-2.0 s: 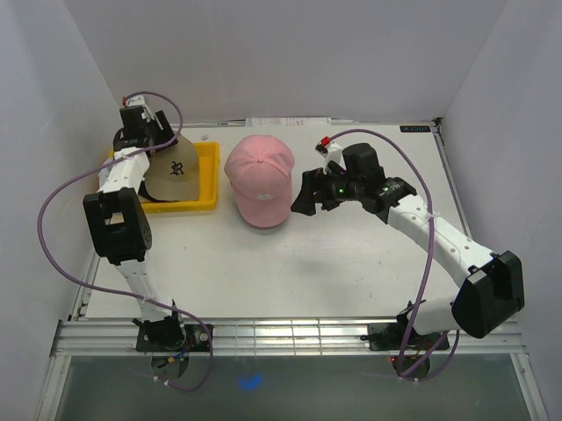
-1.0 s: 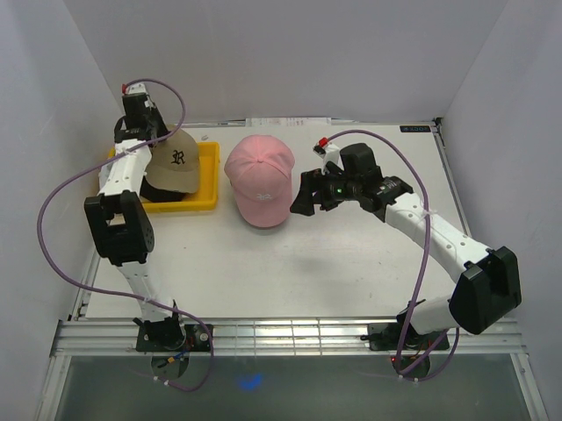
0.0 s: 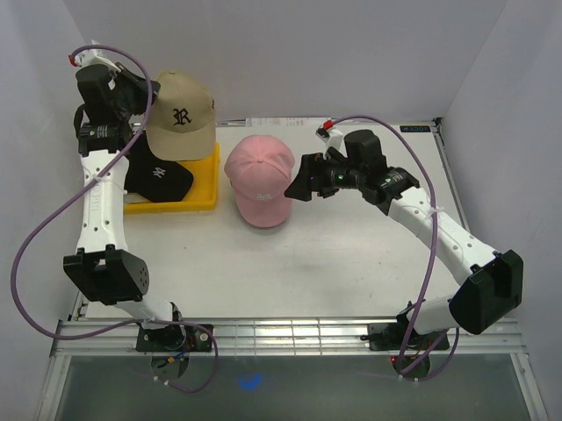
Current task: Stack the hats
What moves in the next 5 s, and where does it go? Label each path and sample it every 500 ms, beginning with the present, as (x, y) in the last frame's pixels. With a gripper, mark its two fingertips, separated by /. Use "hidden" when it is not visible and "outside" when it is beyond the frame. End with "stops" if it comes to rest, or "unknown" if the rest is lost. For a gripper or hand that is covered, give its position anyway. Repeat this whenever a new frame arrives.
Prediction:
tan cap: (181, 116) (215, 125) (245, 131) (255, 137) (257, 145) (258, 143) (258, 132) (260, 124) (258, 131) (259, 140) (260, 146)
robot's left gripper: (157, 84)/(157, 84) (193, 92)/(193, 92) (221, 98)/(221, 98) (235, 101)/(235, 101) (236, 115)/(236, 115) (232, 115)/(232, 115) (220, 108)/(237, 94) (206, 129)/(224, 114) (225, 170)/(241, 156) (230, 178)/(244, 163) (233, 189)/(245, 175)
robot's right gripper: (285, 193)/(304, 188) (274, 178)/(288, 179) (274, 175)/(283, 183) (271, 166)/(278, 176) (271, 162)/(277, 173) (272, 165)/(272, 166) (270, 154)/(270, 155) (279, 139)/(279, 139) (279, 146)/(279, 146) (279, 154)/(279, 154) (279, 159)/(279, 159)

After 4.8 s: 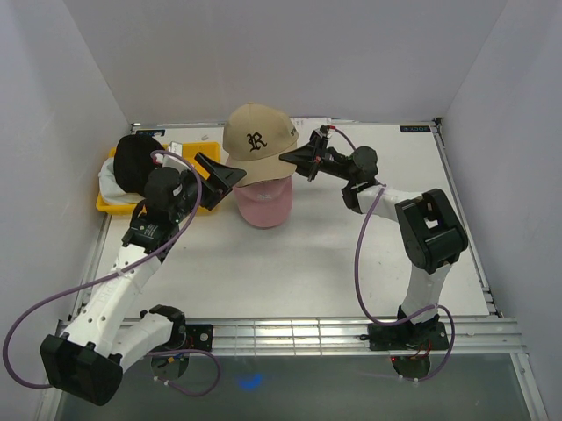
tan cap: (260, 144) (261, 152) (261, 155) (261, 160) (259, 165) (260, 171) (262, 176) stops
robot's left gripper: (231, 186)/(244, 171) (236, 191)/(245, 178) (238, 193)/(243, 187) (237, 199)/(240, 194) (235, 207)/(241, 200) (237, 213)/(239, 210) (238, 217)/(240, 215) stops
robot's right gripper: (279, 156)/(279, 157) (280, 168)/(280, 168) (281, 171)/(281, 172) (279, 179)/(279, 180) (276, 187)/(276, 187) (277, 194)/(277, 194) (276, 198)/(276, 204) (277, 196)/(277, 205) (277, 202)/(279, 211) (279, 212)/(281, 216) (280, 212)/(281, 214)

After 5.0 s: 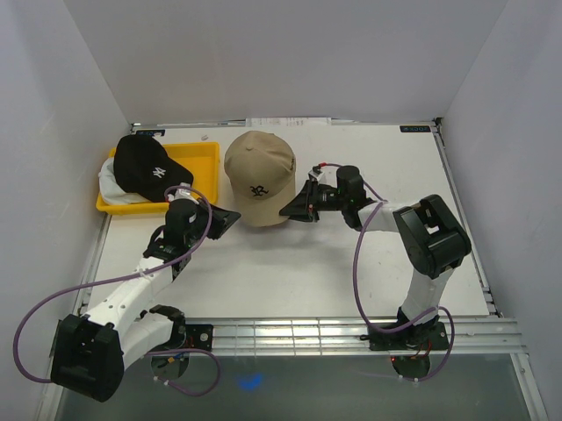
robot's left gripper: (239, 214)/(239, 214) (237, 195)/(237, 195) (234, 131)/(248, 124) (245, 124)/(260, 123) (259, 126)/(259, 126) (257, 127)/(257, 127) (253, 130)/(253, 130) (252, 137)/(252, 137) (245, 141)/(245, 141) (221, 123)/(221, 123) (217, 123)/(220, 122)
robot's right gripper: (280, 212)/(281, 214) (284, 210)/(285, 213) (284, 210)/(285, 213) (284, 210)/(285, 213) (285, 209)/(286, 211) (285, 209)/(286, 211) (284, 207)/(285, 210) (285, 203)/(288, 214) (287, 200)/(292, 214) (289, 198)/(296, 212) (291, 202)/(298, 216)

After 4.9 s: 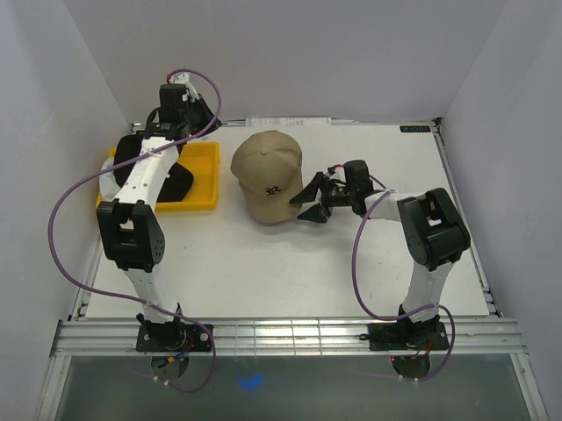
black cap: (151, 168) (151, 168) (151, 168) (151, 168) (154, 168) (156, 168) (151, 151) (151, 120) (191, 102) (237, 104) (259, 112)
robot's left gripper: (219, 124)/(220, 123) (173, 134)/(188, 125) (115, 169)/(132, 153) (126, 175)/(142, 161) (131, 181)/(145, 169) (139, 179)/(139, 179) (134, 154)/(134, 154) (134, 112)/(134, 112) (175, 88)/(175, 88) (221, 82)/(221, 82) (260, 92)/(260, 92)
robot's right gripper: (290, 201)/(297, 216) (298, 210)/(306, 223) (305, 218)/(316, 225) (303, 226)/(314, 233) (302, 226)/(313, 232) (302, 227)/(312, 233) (302, 227)/(313, 233) (297, 209)/(309, 214) (288, 164)/(298, 167) (283, 145)/(288, 152) (284, 139)/(285, 149)

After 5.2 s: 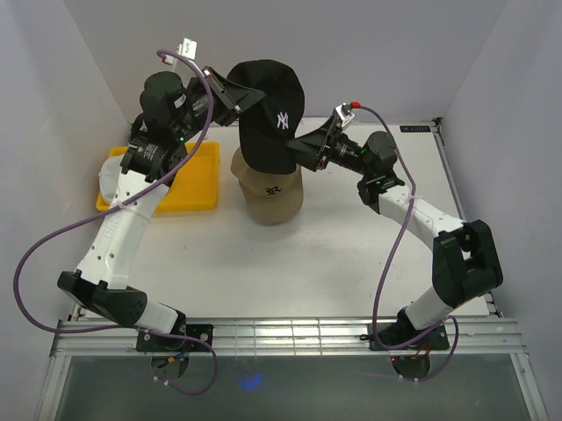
black cap: (266, 115) (268, 108) (271, 100) (272, 95) (269, 97) (264, 102) (264, 105) (259, 107) (260, 113) (264, 126) (264, 140)
robot's left gripper: (263, 93)/(263, 93) (254, 97)/(254, 97) (227, 107)/(238, 97) (219, 134)/(231, 117) (233, 141)/(235, 125) (236, 137)/(235, 124) (237, 138)/(235, 125) (243, 145)/(240, 131) (239, 137)/(238, 135) (246, 159)/(246, 157) (247, 174)/(247, 172)
robot's right gripper: (285, 143)/(285, 153) (295, 147)/(295, 147) (296, 125)/(296, 126) (295, 112)/(295, 112) (289, 116)/(289, 116) (286, 117)/(286, 118) (286, 119)/(286, 120) (279, 123)/(279, 123) (281, 132)/(281, 133) (287, 148)/(287, 148) (287, 164)/(287, 164)

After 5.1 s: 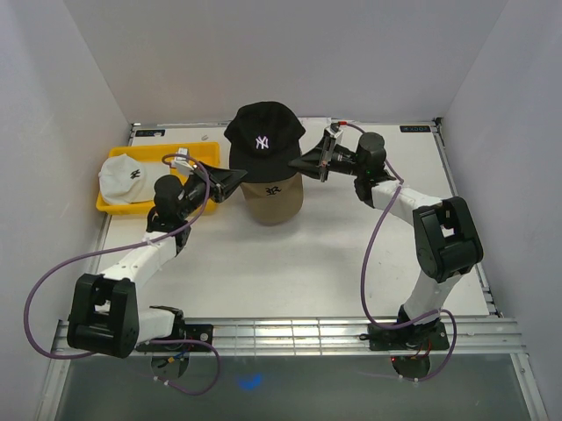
black cap: (264, 142) (265, 153) (267, 163) (268, 169) (269, 175) stops
robot's left gripper: (247, 175)/(248, 173) (250, 190)/(250, 189) (252, 203)/(252, 201) (253, 210)/(254, 208) (255, 216)/(255, 214) (255, 218)/(255, 217) (256, 219)/(257, 216) (249, 238)/(257, 225) (247, 232)/(255, 220) (238, 212)/(249, 201) (174, 171)/(192, 154)
robot's right gripper: (287, 166)/(287, 166) (289, 181)/(289, 182) (291, 191)/(291, 192) (292, 196)/(292, 196) (294, 203)/(294, 203) (294, 206)/(294, 206) (295, 205)/(296, 205) (297, 201)/(301, 206) (298, 197)/(304, 203) (298, 198)/(307, 205) (311, 189)/(322, 196)

